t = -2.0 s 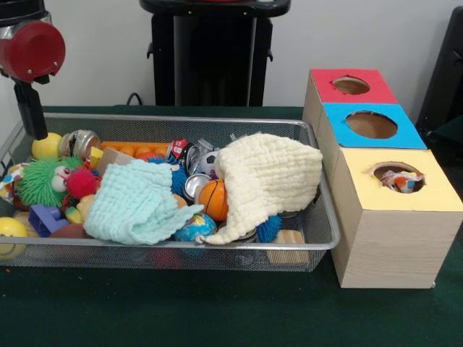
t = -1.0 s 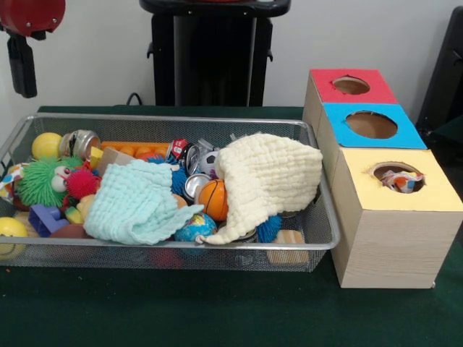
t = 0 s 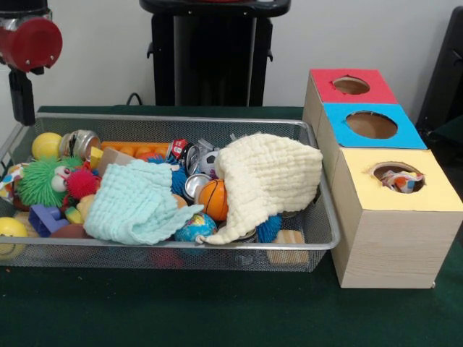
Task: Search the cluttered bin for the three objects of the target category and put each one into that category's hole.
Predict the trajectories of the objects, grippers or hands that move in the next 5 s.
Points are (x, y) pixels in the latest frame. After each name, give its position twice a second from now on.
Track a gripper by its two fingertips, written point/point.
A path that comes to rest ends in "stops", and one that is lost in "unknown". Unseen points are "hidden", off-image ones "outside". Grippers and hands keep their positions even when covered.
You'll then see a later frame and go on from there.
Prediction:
gripper: (17, 120)/(17, 120) (24, 141)/(24, 141) (29, 158)/(29, 158) (27, 170)/(27, 170) (26, 179)/(26, 179) (23, 194)/(23, 194) (23, 195)/(23, 195) (34, 194)/(34, 194) (40, 191)/(40, 191) (40, 175)/(40, 175) (41, 145)/(41, 145)

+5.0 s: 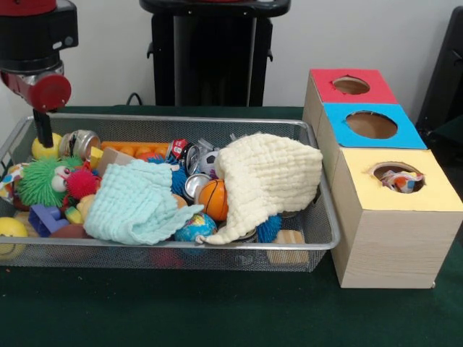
gripper: (41, 145)/(41, 145) (44, 130)/(44, 130) (47, 136)/(47, 136) (50, 144)/(50, 144) (38, 141)/(38, 141) (33, 145)/(33, 145) (38, 154)/(38, 154) (40, 166)/(40, 166) (38, 170)/(38, 170) (35, 171)/(35, 171) (32, 176)/(27, 171)

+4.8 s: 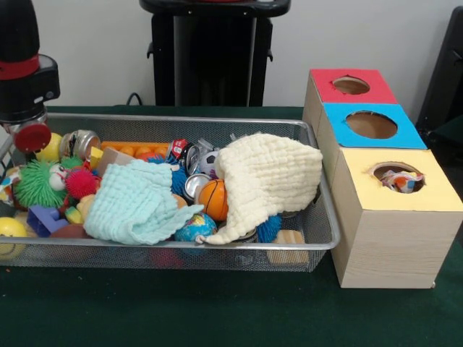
colourful polka-dot cloth: (13, 184) (14, 182) (15, 180) (14, 180) (14, 177) (16, 173) (16, 172) (16, 172) (22, 158) (65, 132) (124, 112)
gripper: (31, 173)/(31, 173) (33, 180)/(23, 167) (31, 179)/(21, 166) (28, 182)/(18, 168) (25, 177)/(16, 163) (6, 172)/outside outside outside outside (14, 120)/(14, 120) (78, 88)/(78, 88)

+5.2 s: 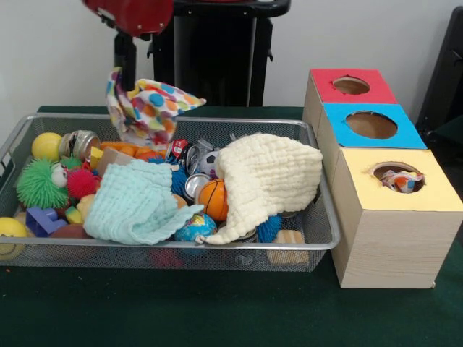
colourful polka-dot cloth: (148, 109) (200, 103) (229, 103) (249, 109) (286, 112) (315, 115) (326, 116) (339, 106) (361, 80) (386, 77) (407, 121)
gripper: (116, 84)/(116, 84) (171, 79)/(171, 79) (202, 80)/(202, 80) (223, 86)/(223, 86) (264, 90)/(264, 90) (299, 92)/(299, 92) (310, 95)/(310, 95) (318, 88)/(318, 88) (337, 58)/(337, 58) (358, 34)/(358, 34) (385, 93)/(385, 93)

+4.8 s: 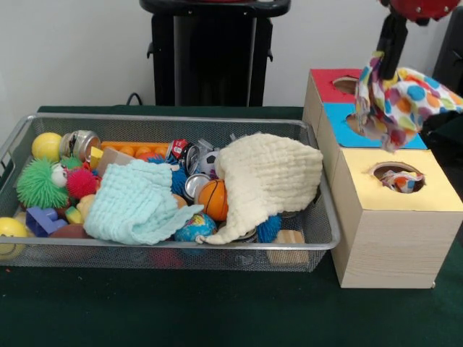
colourful polka-dot cloth: (400, 103) (419, 158) (402, 173) (377, 184) (360, 189) (365, 194) (376, 179) (378, 135) (384, 125) (404, 141) (424, 153)
gripper: (371, 61)/(371, 61) (400, 119)/(400, 119) (397, 143)/(397, 143) (352, 157)/(352, 157) (325, 178)/(325, 178) (342, 195)/(342, 195) (350, 180)/(350, 180) (358, 128)/(358, 128) (344, 79)/(344, 79) (369, 100)/(369, 100) (408, 120)/(408, 120)

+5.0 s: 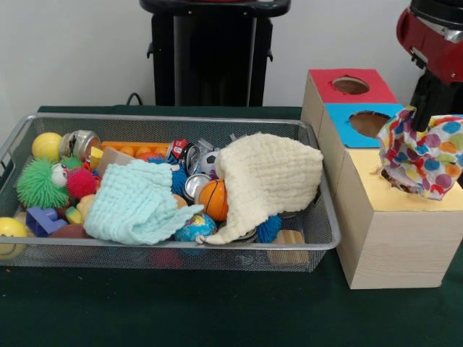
colourful polka-dot cloth: (426, 153) (403, 158) (377, 161) (399, 157) (417, 153) (416, 163) (415, 171) hidden hidden hidden hidden
gripper: (409, 121)/(409, 121) (381, 132)/(381, 132) (354, 142)/(354, 142) (370, 150)/(370, 150) (393, 150)/(393, 150) (396, 154)/(396, 154) (382, 187)/(382, 187) (380, 218)/(380, 218) (381, 219)/(381, 219) (381, 217)/(381, 217) (368, 216)/(368, 216)

